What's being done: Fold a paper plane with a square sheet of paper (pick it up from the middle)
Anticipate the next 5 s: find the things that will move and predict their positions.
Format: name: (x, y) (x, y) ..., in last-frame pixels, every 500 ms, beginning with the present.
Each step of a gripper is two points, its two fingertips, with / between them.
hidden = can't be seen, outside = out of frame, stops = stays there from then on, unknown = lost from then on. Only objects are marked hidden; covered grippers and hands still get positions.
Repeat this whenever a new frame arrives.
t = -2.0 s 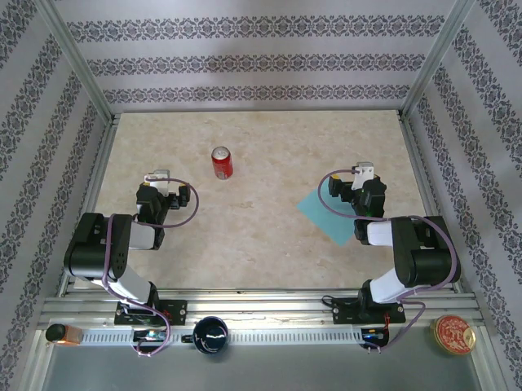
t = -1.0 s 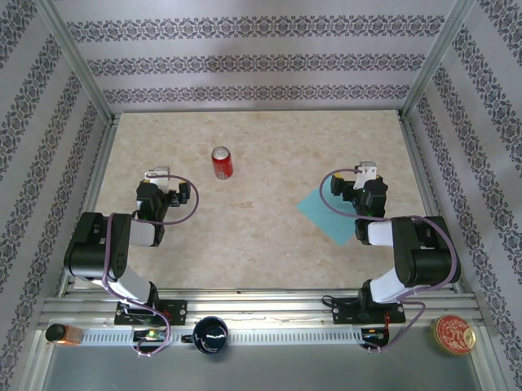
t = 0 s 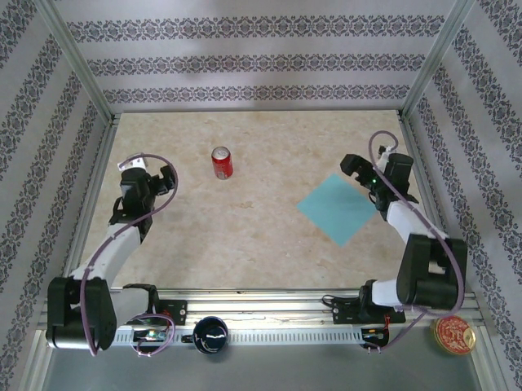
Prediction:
light blue square paper: (338, 209) (338, 209) (334, 212) (307, 223) (293, 228) (288, 227) (276, 227) (266, 230) stops
robot's left gripper: (139, 177)/(167, 168) (169, 202)/(191, 193) (189, 215)/(211, 208) (189, 213)/(213, 208) (177, 211)/(203, 205) (176, 207)/(201, 202) (211, 210)/(234, 211) (222, 213)/(244, 215) (251, 213)/(272, 219) (251, 219)/(273, 225) (246, 225)/(268, 231)
robot's right gripper: (345, 159)/(364, 171) (326, 183)/(340, 195) (315, 202)/(334, 210) (280, 228)/(298, 223) (285, 215)/(302, 214) (289, 220)/(305, 223) (267, 223)/(282, 225) (261, 217)/(277, 217) (318, 210)/(336, 219) (317, 220)/(334, 229) (312, 222)/(329, 231)

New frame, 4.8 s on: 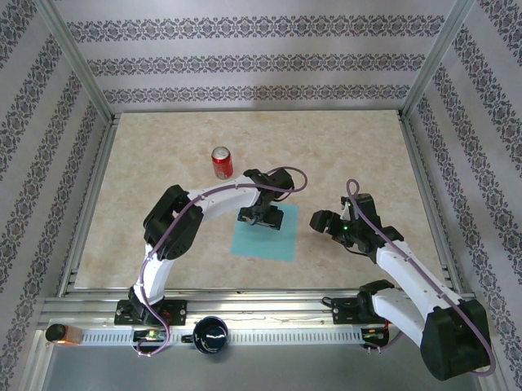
light blue square paper: (266, 230) (264, 231) (264, 230) (263, 230) (263, 230) (264, 230) (265, 229) (266, 229) (272, 225) (283, 219) (282, 221)
robot's left gripper: (249, 221)/(272, 226) (244, 227)/(266, 232) (247, 222)/(270, 227) (249, 225)/(272, 228) (250, 226)/(272, 229) (250, 226)/(272, 230) (252, 226)/(272, 229) (260, 226)/(269, 228) (264, 223)/(271, 223) (277, 216)/(282, 213) (275, 217)/(280, 214)
robot's right gripper: (313, 221)/(330, 231) (311, 222)/(328, 231) (307, 226)/(325, 235) (307, 227)/(324, 235) (306, 227)/(324, 236) (306, 227)/(323, 235) (306, 222)/(323, 230) (303, 224)/(320, 232) (306, 221)/(323, 228) (310, 210)/(327, 217) (302, 209)/(318, 217)

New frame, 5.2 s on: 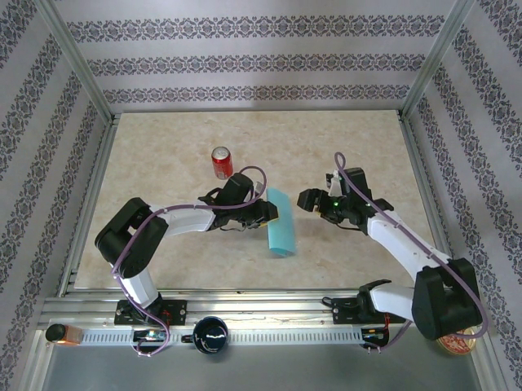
light blue square paper: (281, 222) (277, 226) (276, 226) (275, 226) (271, 224) (267, 224) (263, 225) stops
robot's left gripper: (273, 219)/(278, 216) (269, 223)/(275, 220) (269, 223)/(275, 219) (264, 225)/(271, 222) (259, 222)/(270, 219) (250, 224)/(261, 222) (245, 222)/(256, 220) (243, 222)/(254, 221) (243, 222)/(254, 221) (243, 223)/(255, 221) (246, 222)/(258, 220)
robot's right gripper: (298, 202)/(314, 210) (292, 205)/(308, 212) (293, 204)/(308, 211) (291, 213)/(307, 220) (290, 217)/(305, 224) (287, 220)/(303, 227) (284, 221)/(300, 227) (282, 222)/(295, 227) (276, 224)/(277, 225) (269, 230)/(270, 231) (270, 234)/(271, 234)

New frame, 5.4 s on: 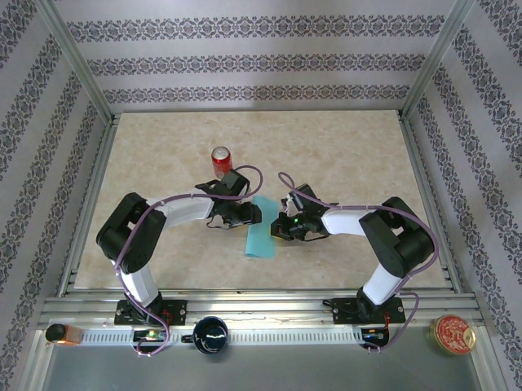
robot's right gripper: (270, 234)/(271, 234) (272, 225)/(276, 227) (299, 213)/(304, 216) (299, 214)/(303, 217) (298, 215)/(303, 218) (298, 217)/(302, 220) stops

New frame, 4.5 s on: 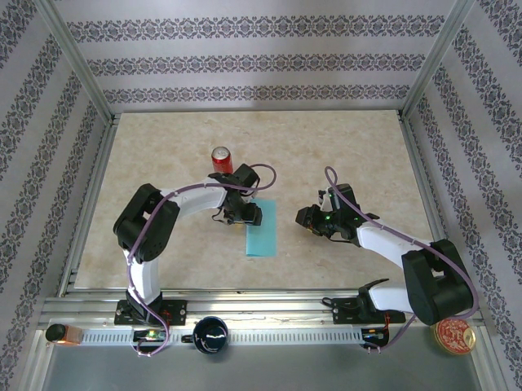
robot's right gripper: (295, 219)/(301, 223) (295, 219)/(301, 223) (295, 219)/(301, 223) (294, 218)/(300, 222) (293, 218)/(299, 222) (293, 218)/(299, 222) (284, 223)/(288, 225) (278, 227)/(281, 229) (274, 233)/(276, 234) stops

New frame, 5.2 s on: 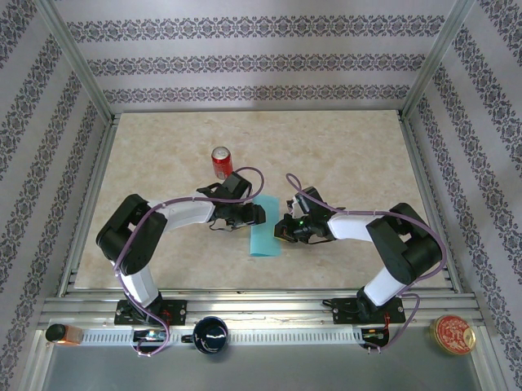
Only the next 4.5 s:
robot's right gripper: (274, 235)/(275, 235) (273, 236)/(274, 236) (272, 235)/(274, 236) (293, 219)/(296, 221) (295, 222)/(299, 224) (295, 222)/(298, 224) (295, 223)/(298, 225) (295, 223)/(298, 225) (292, 226)/(296, 229) (291, 226)/(295, 229)

